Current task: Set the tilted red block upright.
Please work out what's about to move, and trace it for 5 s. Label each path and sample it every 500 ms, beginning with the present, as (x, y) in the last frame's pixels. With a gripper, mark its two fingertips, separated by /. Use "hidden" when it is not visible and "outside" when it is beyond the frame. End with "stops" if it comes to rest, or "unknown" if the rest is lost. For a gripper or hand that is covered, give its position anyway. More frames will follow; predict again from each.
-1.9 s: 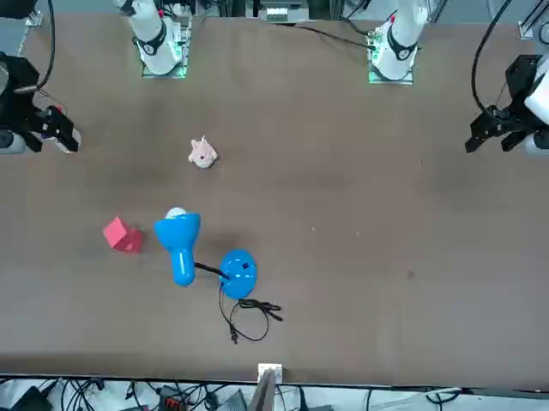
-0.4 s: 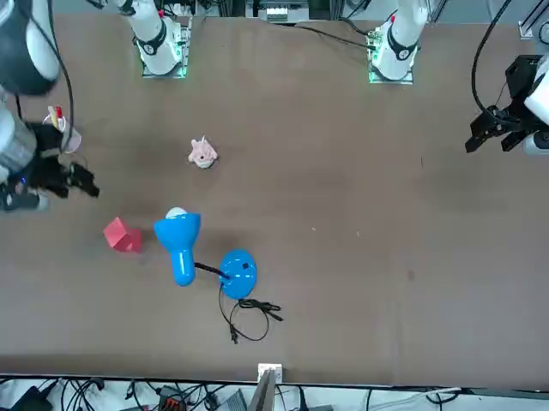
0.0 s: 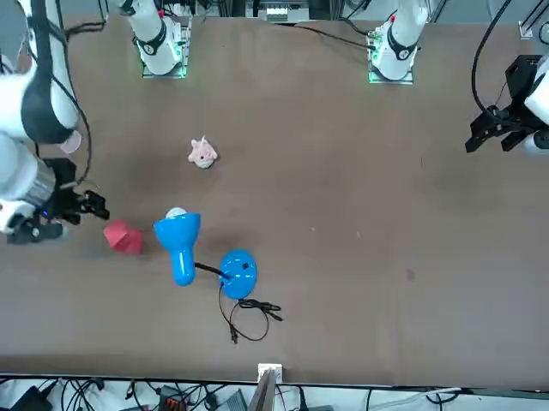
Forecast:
left gripper: (108, 218)/(76, 223) (118, 228)/(91, 240) (124, 229)/(99, 245) (127, 229)/(104, 247) (125, 229)/(104, 247) (126, 229)/(105, 247) (128, 229)/(106, 247) stops

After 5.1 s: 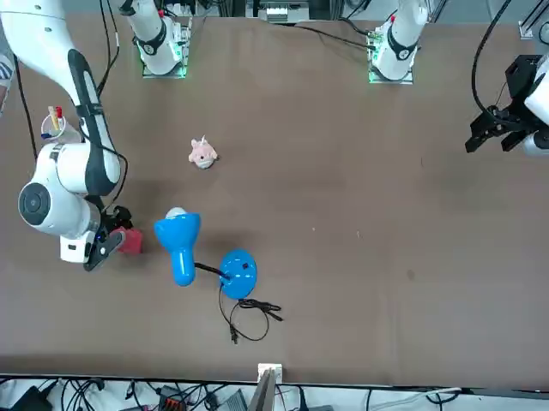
left gripper: (131, 228)/(110, 247) (131, 230)/(112, 245) (127, 235)/(105, 242) (128, 236)/(103, 238) (128, 237)/(103, 235) (125, 238)/(101, 235) (127, 239)/(102, 236) stops

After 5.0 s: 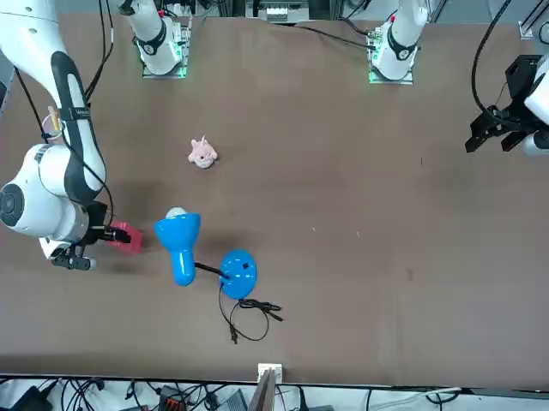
left gripper: (130, 241)/(105, 238) (130, 241)/(105, 238) (130, 241)/(105, 238) (130, 241)/(105, 238) (130, 241)/(105, 238) (130, 241)/(105, 238) (131, 241)/(103, 238) (132, 241)/(100, 238) (129, 242)/(96, 238) (120, 241)/(87, 238) (105, 230)/(73, 229)

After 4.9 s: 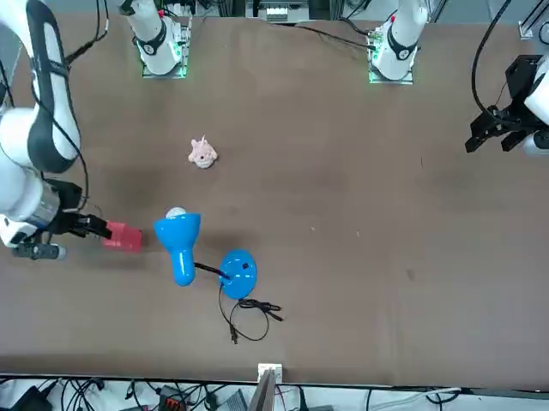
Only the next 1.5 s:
left gripper: (111, 236)/(79, 235) (88, 210)/(57, 211) (79, 158)/(45, 160) (87, 127)/(50, 128)

